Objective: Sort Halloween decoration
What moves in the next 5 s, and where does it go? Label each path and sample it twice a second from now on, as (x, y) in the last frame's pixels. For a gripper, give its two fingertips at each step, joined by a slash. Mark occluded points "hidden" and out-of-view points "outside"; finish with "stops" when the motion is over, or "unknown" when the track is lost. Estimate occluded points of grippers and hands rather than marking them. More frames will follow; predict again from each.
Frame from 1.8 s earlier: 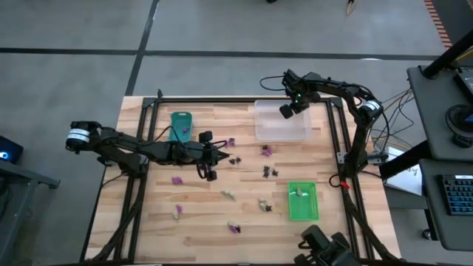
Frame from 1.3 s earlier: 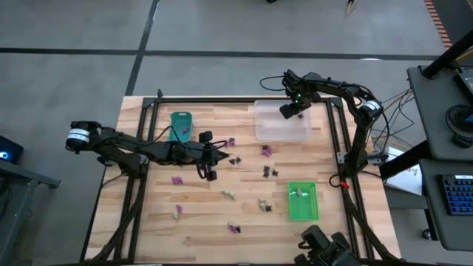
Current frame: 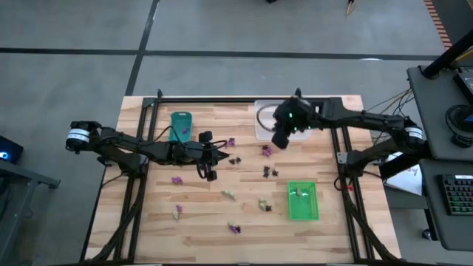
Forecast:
robot's left gripper: (229, 155)/(229, 155) (229, 156)/(229, 156) (213, 166)/(213, 166) (204, 169)/(204, 169) (205, 163)/(206, 168) (206, 164)/(207, 169) (205, 165)/(206, 170) (205, 162)/(207, 168) (207, 163)/(208, 169) stops
robot's right gripper: (272, 130)/(273, 127) (263, 155)/(264, 152) (259, 160)/(259, 157) stops

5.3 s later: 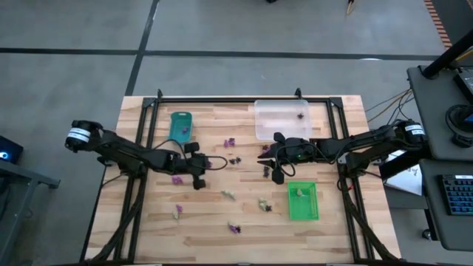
robot's left gripper: (210, 164)/(210, 165) (202, 141)/(203, 143) (187, 122)/(188, 123) (181, 124)/(182, 125) (179, 126)/(180, 127) (178, 127)/(179, 128) (177, 126)/(179, 128) (177, 126)/(179, 128) (175, 124)/(181, 129) (175, 119)/(181, 123) (199, 120)/(202, 125)
robot's right gripper: (257, 161)/(258, 158) (257, 161)/(257, 158) (254, 159)/(254, 155) (252, 142)/(253, 138) (253, 135)/(254, 132) (254, 136)/(254, 133) (254, 136)/(254, 133) (254, 137)/(255, 134) (254, 137)/(255, 134) (254, 137)/(255, 134) (253, 147)/(254, 144)

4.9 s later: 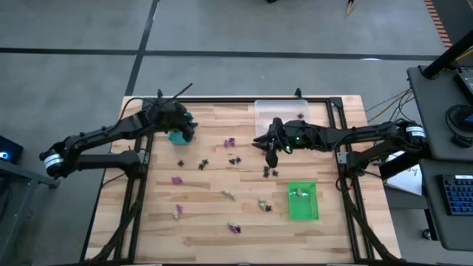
robot's left gripper: (194, 119)/(198, 124) (214, 130)/(216, 137) (222, 141)/(223, 148) stops
robot's right gripper: (252, 144)/(253, 141) (260, 156)/(261, 154) (275, 168)/(277, 165) (277, 173)/(278, 170) (273, 177)/(276, 171) (274, 178)/(277, 171) (273, 178)/(276, 171) (273, 177)/(275, 172) (274, 175)/(274, 175) stops

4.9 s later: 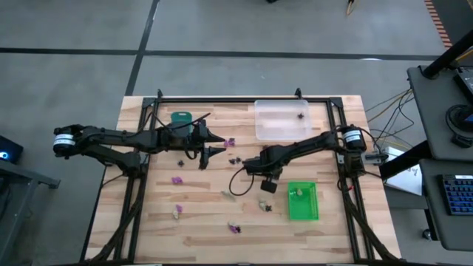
robot's left gripper: (225, 141)/(226, 149) (225, 141)/(226, 149) (225, 141)/(226, 149) (225, 141)/(226, 149) (225, 141)/(226, 148) (225, 140)/(226, 148) (224, 137)/(226, 145) (224, 137)/(226, 145) (223, 138)/(225, 146) (223, 147)/(224, 155) (223, 164)/(222, 172)
robot's right gripper: (274, 173)/(274, 173) (274, 171)/(274, 171) (274, 165)/(274, 165) (277, 138)/(277, 138) (279, 119)/(279, 119) (287, 114)/(287, 114) (285, 115)/(285, 114) (284, 116)/(286, 113) (283, 114)/(285, 111) (272, 128)/(274, 124) (262, 155)/(263, 152)

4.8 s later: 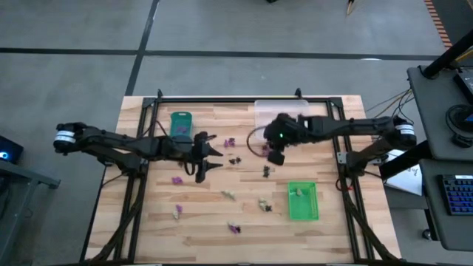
robot's left gripper: (223, 156)/(223, 165) (223, 174)/(222, 183) (224, 183)/(222, 191) (225, 187)/(223, 195) (225, 187)/(224, 195) (224, 187)/(222, 195) (224, 186)/(223, 194) (226, 189)/(225, 197) (226, 191)/(225, 194) (227, 187)/(227, 189) (228, 185)/(228, 186)
robot's right gripper: (266, 144)/(266, 140) (261, 169)/(261, 165) (260, 183)/(260, 180) (258, 185)/(258, 182) (258, 185)/(258, 182) (258, 185)/(258, 182) (258, 185)/(258, 182) (259, 185)/(258, 182) (259, 185)/(258, 182) (254, 187)/(254, 184) (241, 193)/(240, 189)

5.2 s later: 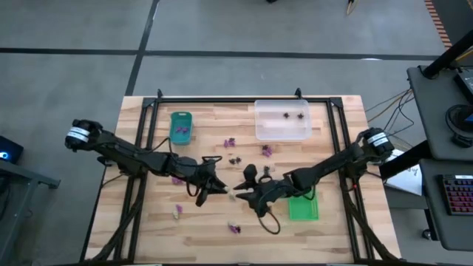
white toy spider: (227, 189) (229, 197) (229, 198) (229, 197) (230, 195) (232, 192) (252, 188) (282, 190) (296, 193) stops
robot's left gripper: (227, 190)/(227, 191) (228, 199)/(228, 200) (230, 199)/(229, 201) (230, 197)/(229, 202) (230, 196)/(230, 198) (230, 194)/(229, 195) (251, 185)/(251, 187) (288, 190)/(288, 192) (301, 194)/(300, 196) (303, 191)/(301, 198) (302, 185)/(299, 195)
robot's right gripper: (235, 194)/(234, 189) (230, 198)/(227, 193) (229, 198)/(226, 193) (228, 195)/(227, 194) (227, 193)/(227, 193) (233, 185)/(233, 185) (267, 170)/(267, 170) (283, 158)/(283, 158) stops

